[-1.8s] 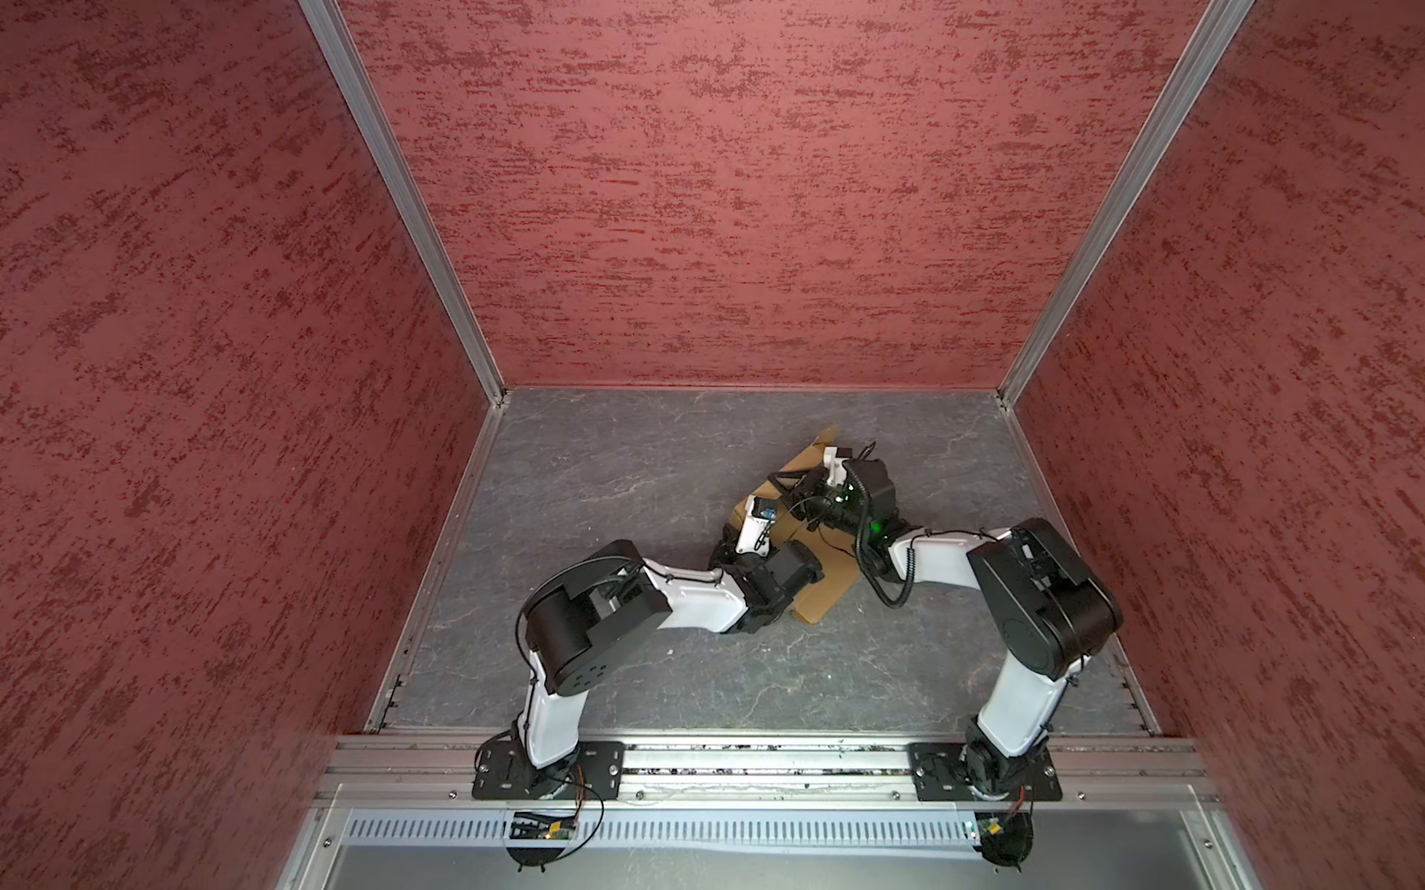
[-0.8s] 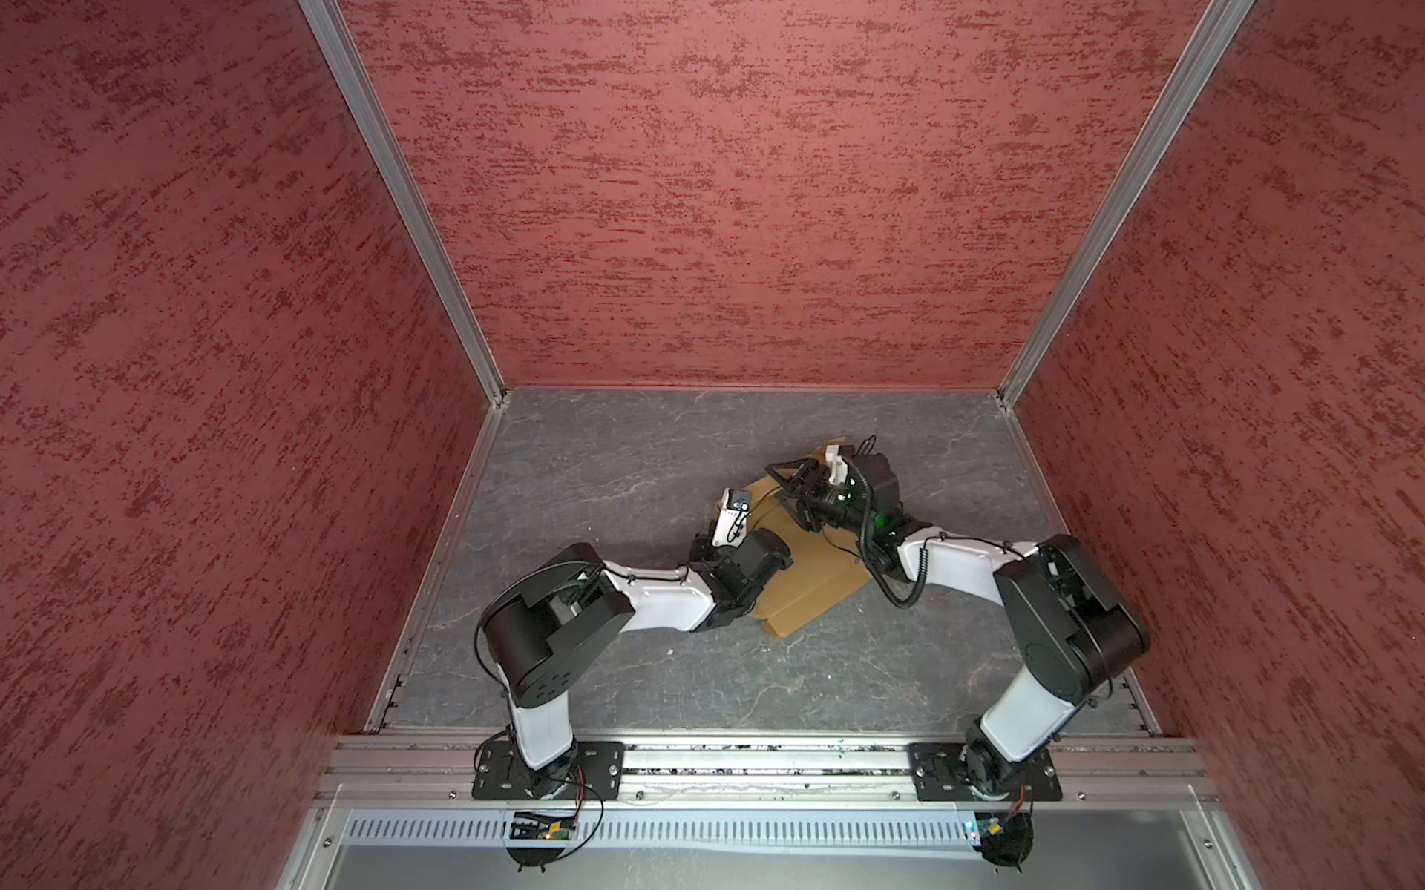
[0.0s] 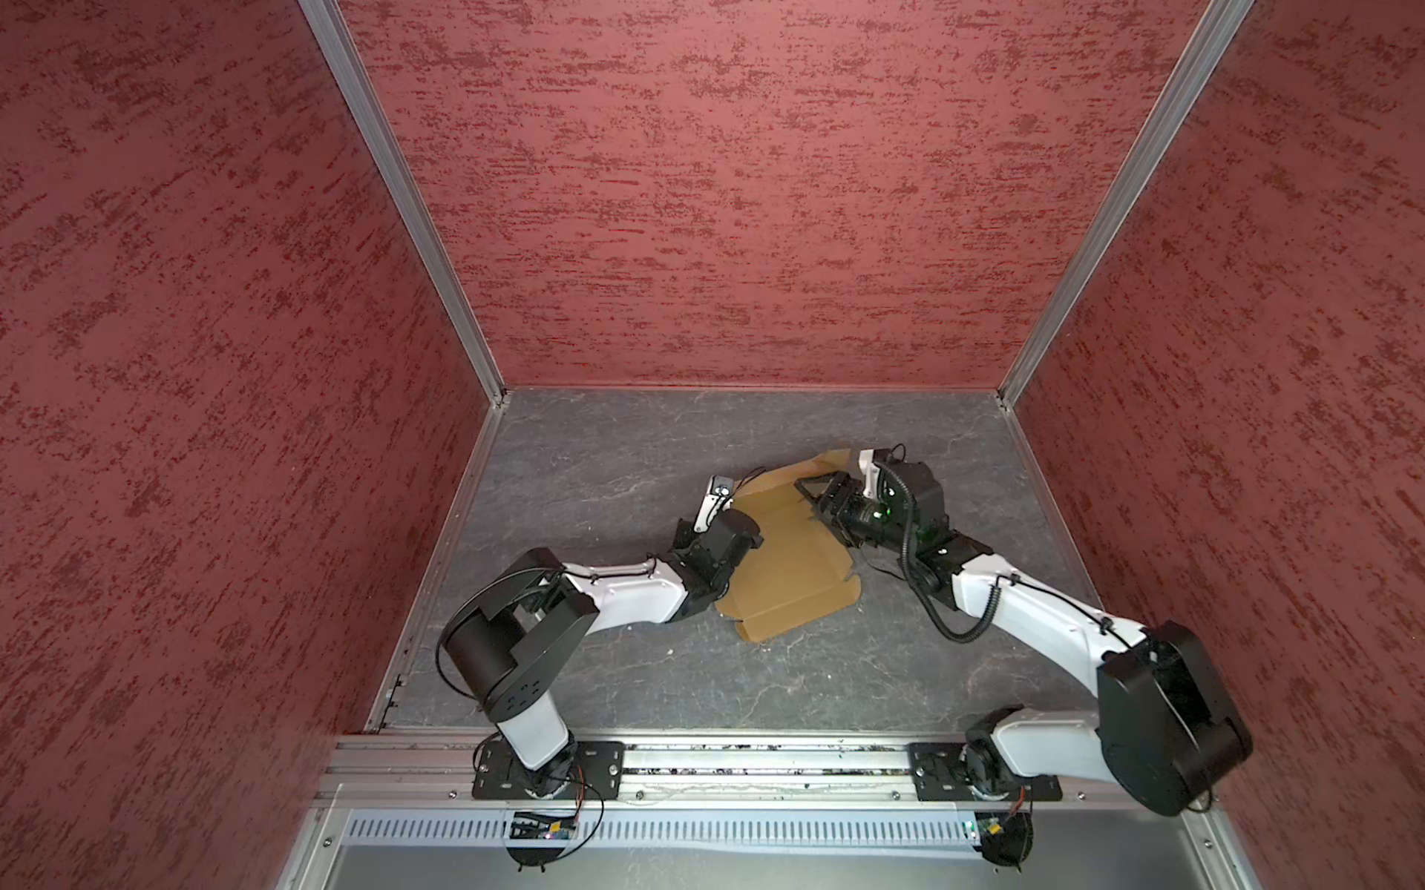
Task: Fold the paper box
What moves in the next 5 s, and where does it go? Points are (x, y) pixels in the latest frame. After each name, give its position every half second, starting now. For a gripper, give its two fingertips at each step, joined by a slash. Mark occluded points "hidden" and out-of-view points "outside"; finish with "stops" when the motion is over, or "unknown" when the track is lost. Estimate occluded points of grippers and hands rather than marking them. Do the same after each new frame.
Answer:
robot's right gripper: (798, 482)/(813, 505) (812, 450)/(832, 463) (791, 451)/(804, 463) (782, 462)/(791, 473) (782, 463)/(791, 474) (783, 462)/(791, 472) (782, 456)/(795, 470) (844, 421)/(861, 437) (873, 458)/(889, 474) (862, 468)/(876, 483) (860, 467)/(874, 482)

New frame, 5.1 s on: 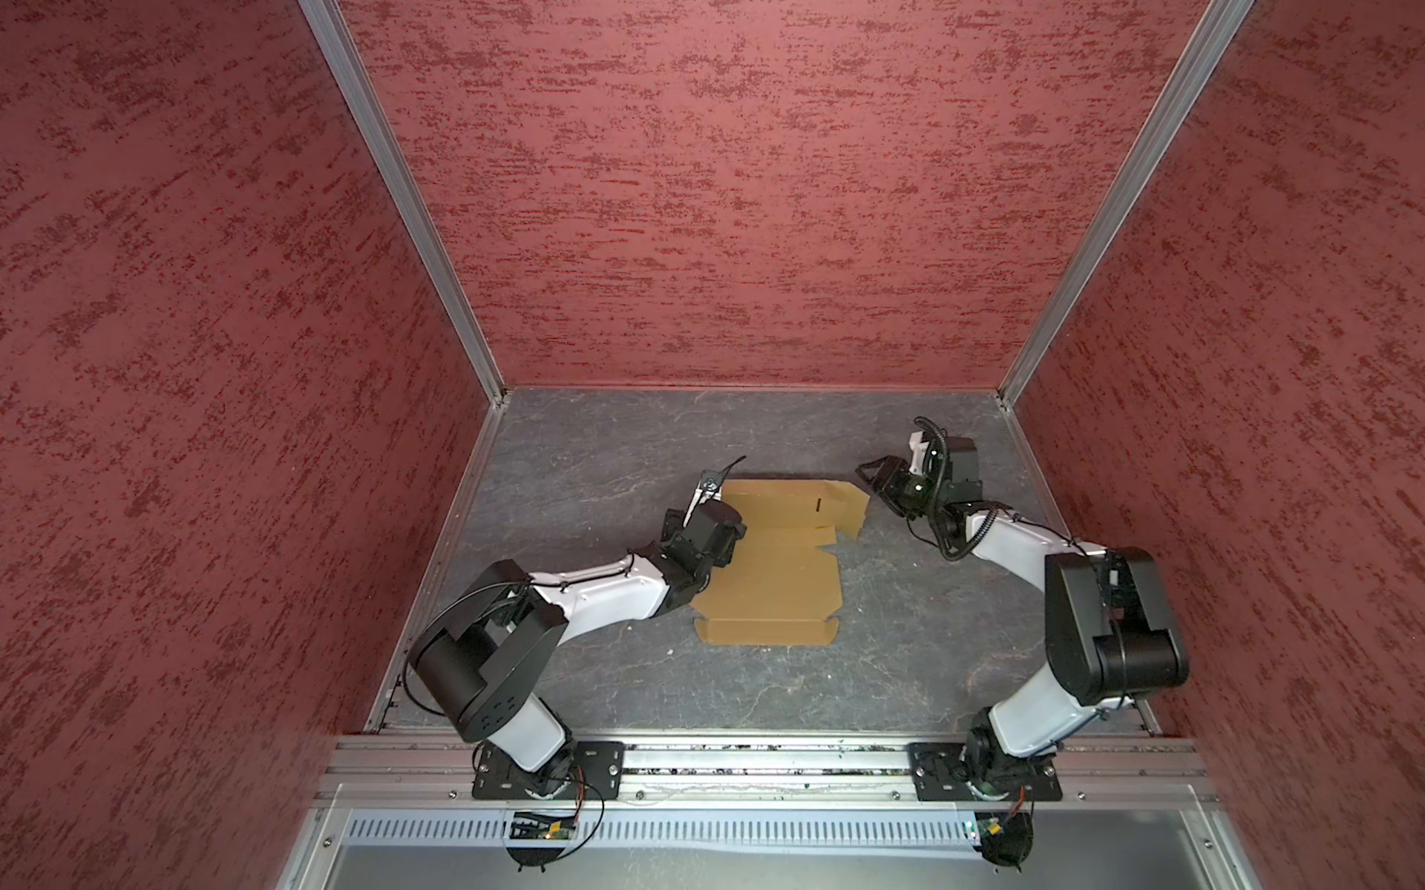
robot's left gripper: (684, 513)/(724, 522) (658, 532)/(700, 530) (679, 546)/(716, 546) (693, 521)/(725, 522) (703, 500)/(725, 502) (707, 499)/(718, 500) (710, 499)/(713, 499) (711, 497)/(714, 497) (703, 501)/(706, 502) stops
robot's right gripper: (859, 468)/(873, 482) (858, 467)/(872, 482) (859, 469)/(872, 483) (858, 472)/(871, 484) (858, 474)/(870, 486) (857, 475)/(869, 487) (857, 475)/(869, 487) (861, 467)/(874, 480) (850, 461)/(872, 470) (802, 481)/(828, 486) (798, 482)/(820, 488)

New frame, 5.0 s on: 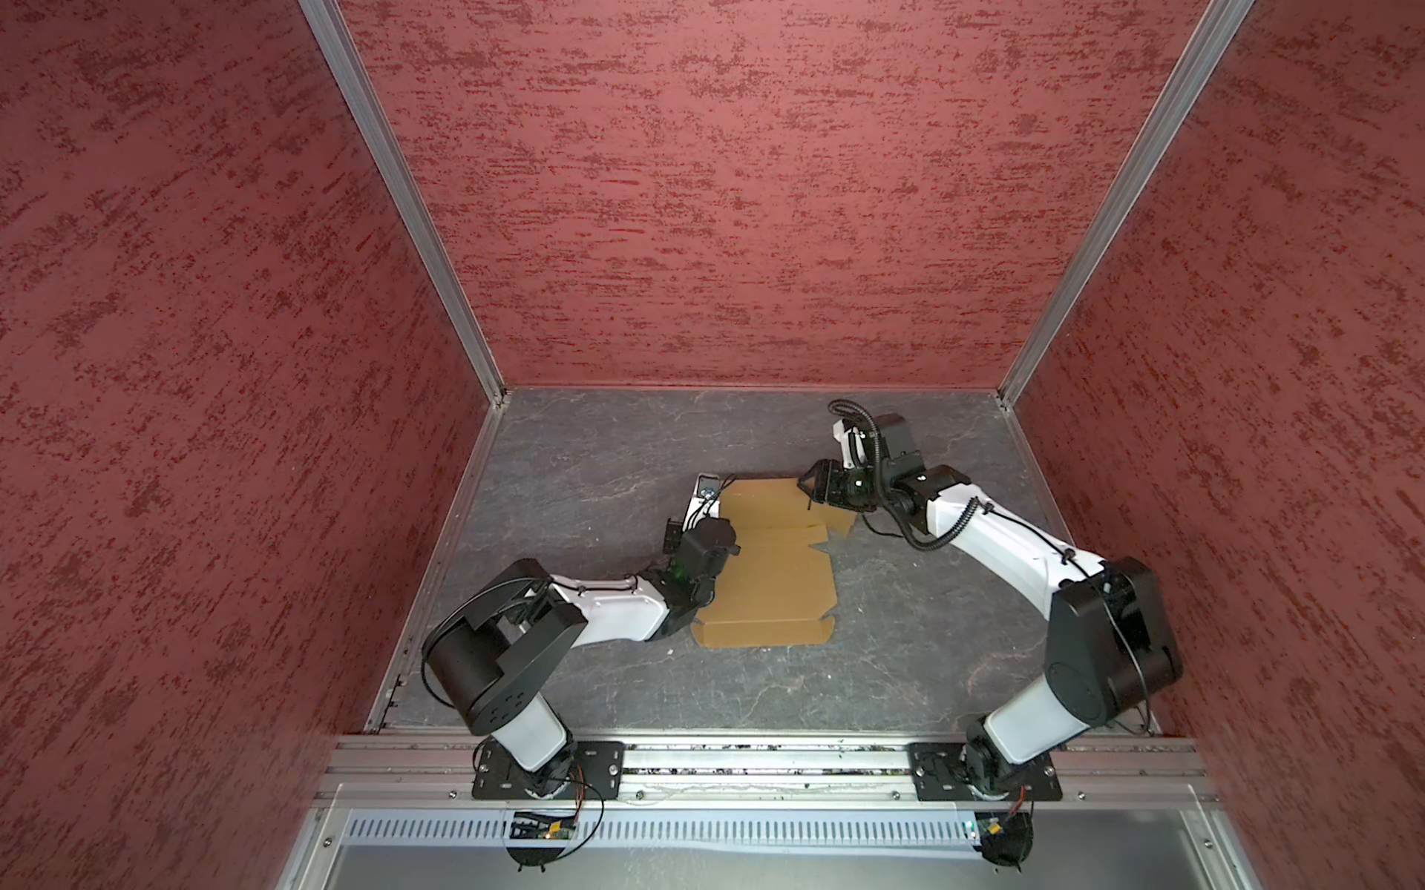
robot's right gripper: (799, 483)/(822, 488) (792, 484)/(809, 490) (809, 487)/(835, 496) (820, 531)/(846, 535) (805, 541)/(831, 542) (802, 534)/(828, 536) (798, 539)/(824, 542) (793, 535)/(817, 539) (772, 527)/(795, 528) (774, 534)/(799, 534) (824, 515)/(852, 517)

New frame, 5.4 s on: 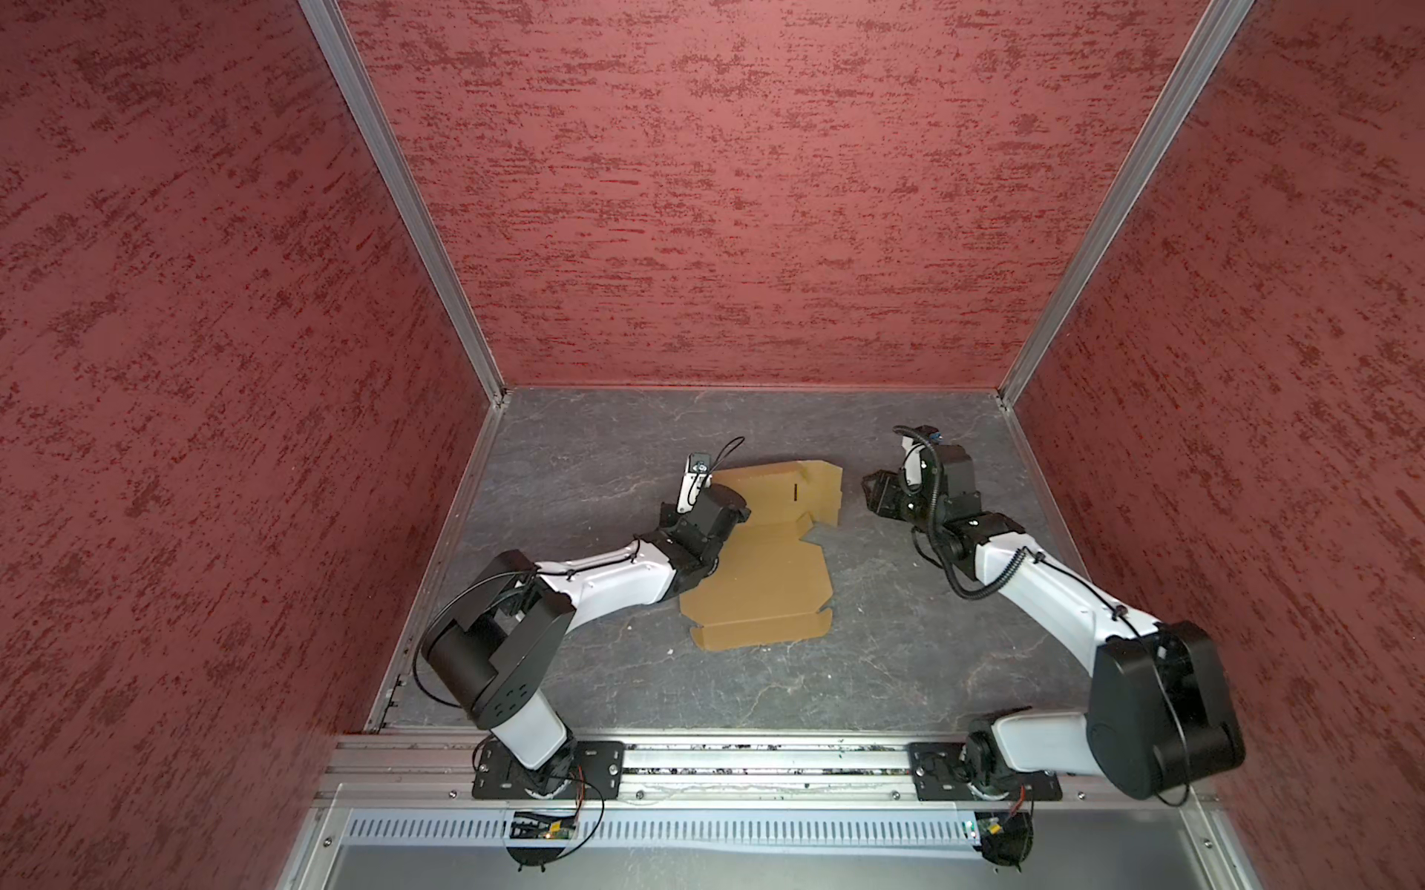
robot's right gripper: (866, 480)/(891, 486) (855, 481)/(877, 484) (841, 485)/(862, 486) (822, 494)/(842, 492) (818, 508)/(839, 505) (810, 512)/(830, 508) (802, 511)/(822, 507) (795, 502)/(812, 497) stops

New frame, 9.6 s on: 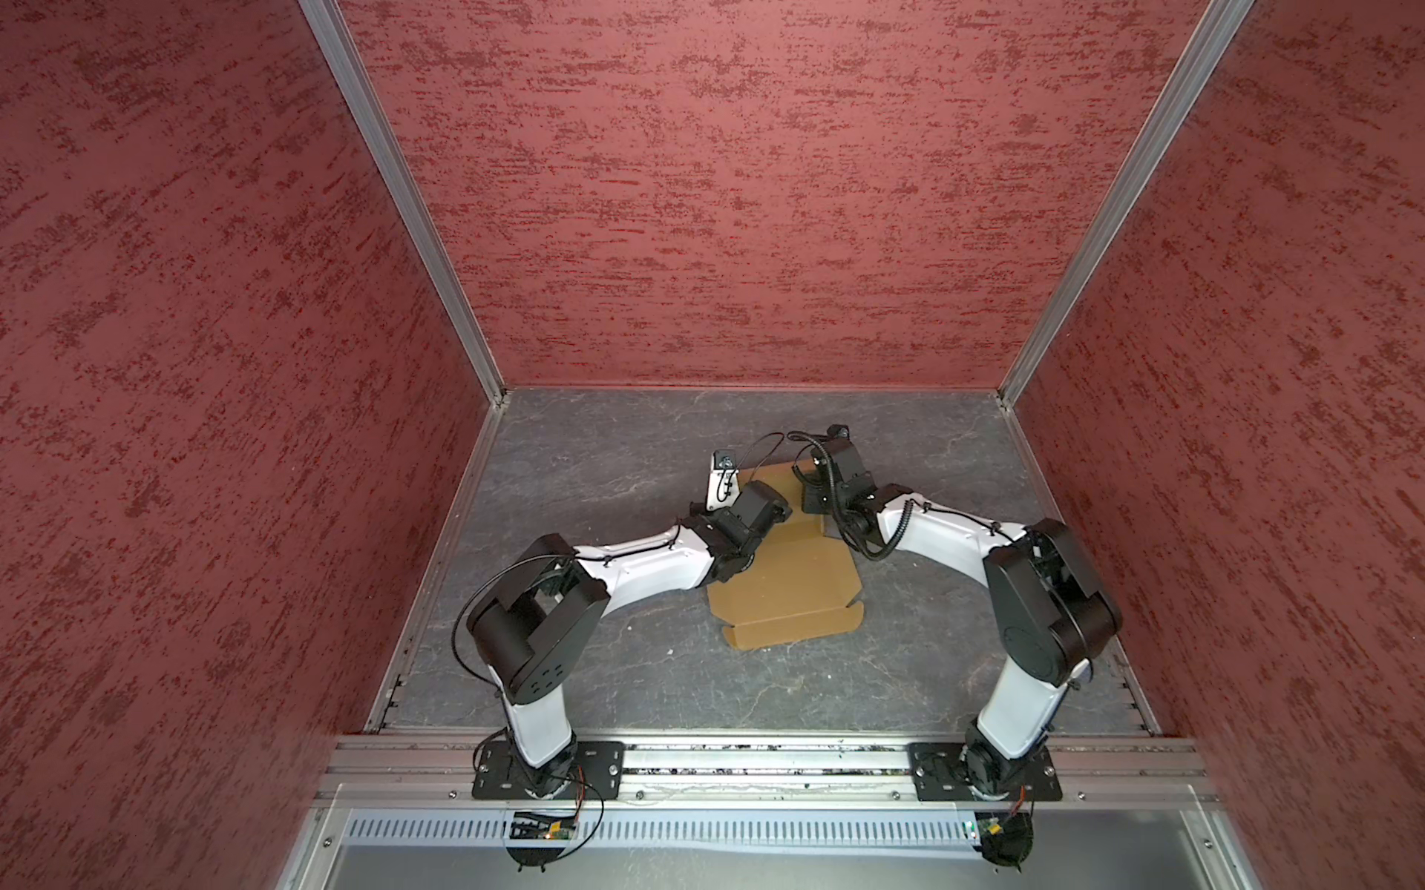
robot's right gripper: (820, 484)/(823, 484) (817, 483)/(826, 484) (818, 490)/(830, 491) (822, 499)/(827, 500) (821, 497)/(823, 497) (824, 501)/(828, 502) (823, 503)/(835, 504) (826, 503)/(846, 504) (824, 504)/(848, 504) (820, 515)/(840, 516) (820, 520)/(846, 523)

